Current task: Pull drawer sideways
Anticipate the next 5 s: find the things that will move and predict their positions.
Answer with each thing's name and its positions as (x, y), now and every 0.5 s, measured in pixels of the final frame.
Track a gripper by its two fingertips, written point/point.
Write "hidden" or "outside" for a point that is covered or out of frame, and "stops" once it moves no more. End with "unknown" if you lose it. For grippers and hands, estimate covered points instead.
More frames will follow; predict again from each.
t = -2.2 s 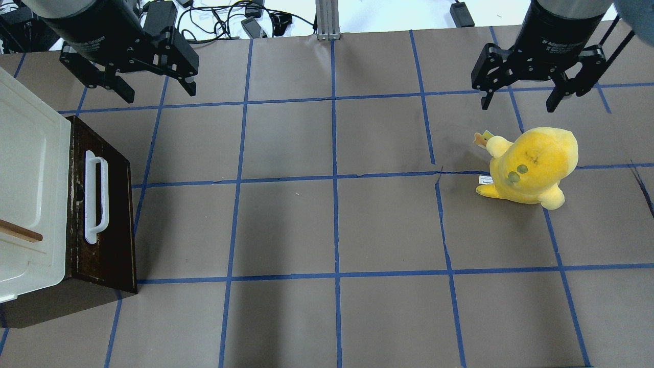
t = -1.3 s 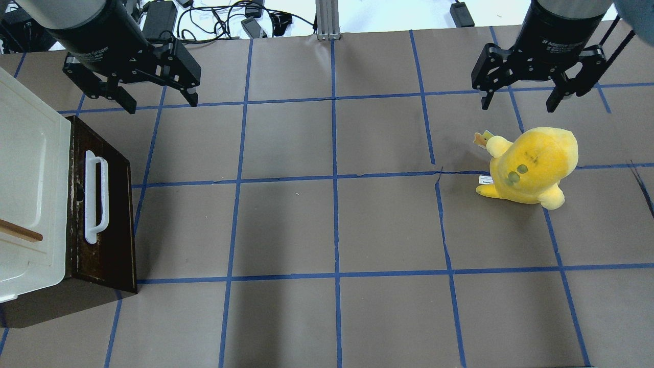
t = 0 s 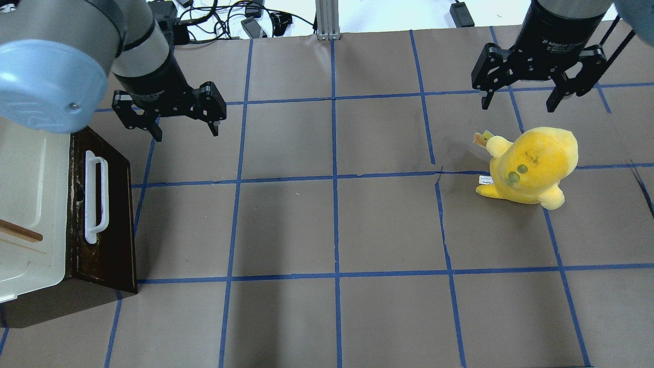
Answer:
robot's left gripper: (163, 138)/(214, 132) (170, 169)/(217, 170) (151, 182)/(195, 193) (119, 177)/(159, 198) (107, 166)/(141, 193) (97, 169)/(131, 195) (94, 175)/(127, 200) (93, 178)/(122, 200) (95, 182)/(115, 197) (93, 183)/(110, 196) (89, 186)/(104, 198)

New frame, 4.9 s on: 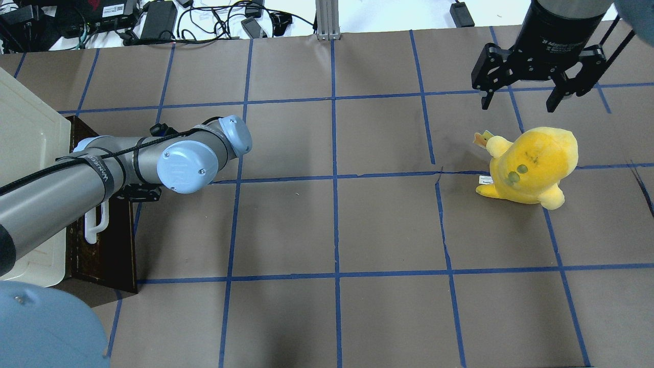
brown wooden drawer with white handle: (72, 203) (71, 203) (71, 203) (72, 203) (73, 203) (73, 203) (75, 203) (78, 203) (81, 203) (84, 202) (87, 202)
robot's left gripper: (89, 185)/(105, 197) (90, 188)/(102, 197) (91, 188)/(102, 196) (93, 189)/(103, 196) (95, 189)/(104, 196) (96, 189)/(105, 195) (98, 188)/(107, 195) (102, 187)/(111, 194) (106, 186)/(115, 193) (110, 185)/(118, 192) (114, 184)/(122, 192)

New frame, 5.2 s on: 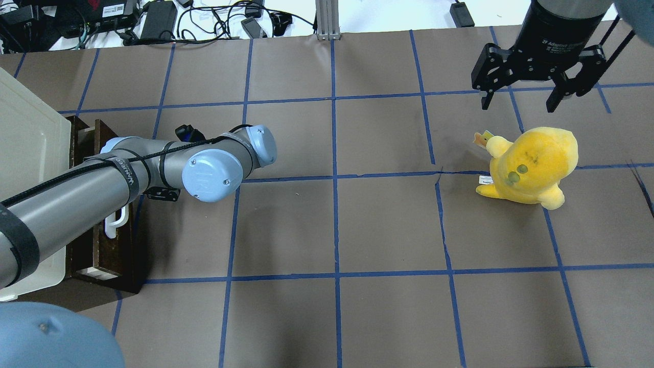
brown wooden drawer with white handle: (88, 202) (90, 201) (94, 201) (97, 201) (99, 200) (101, 200) stops
robot's left gripper: (115, 184)/(123, 191) (117, 184)/(125, 191) (123, 182)/(131, 189) (126, 182)/(134, 189) (129, 181)/(137, 189) (131, 181)/(139, 189) stops

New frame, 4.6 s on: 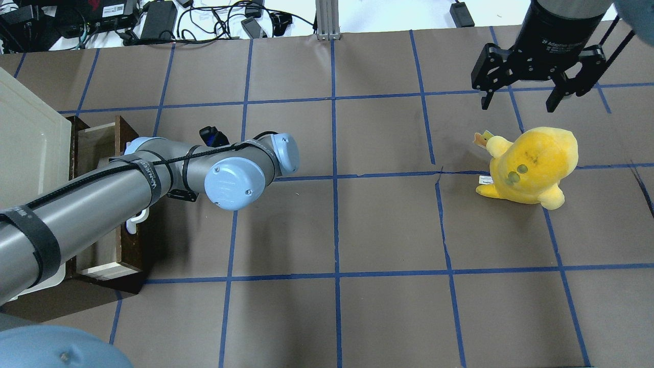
brown wooden drawer with white handle: (105, 200) (105, 200) (106, 200) (108, 200) (109, 199) (110, 199) (112, 199) (115, 199) stops
robot's left gripper: (136, 180)/(143, 188) (136, 180)/(143, 187) (137, 180)/(144, 187) (139, 180)/(146, 187) (140, 179)/(147, 187) (141, 178)/(148, 185) (144, 176)/(151, 183) (147, 174)/(154, 182) (149, 172)/(156, 180) (145, 165)/(162, 185) (155, 145)/(190, 171)

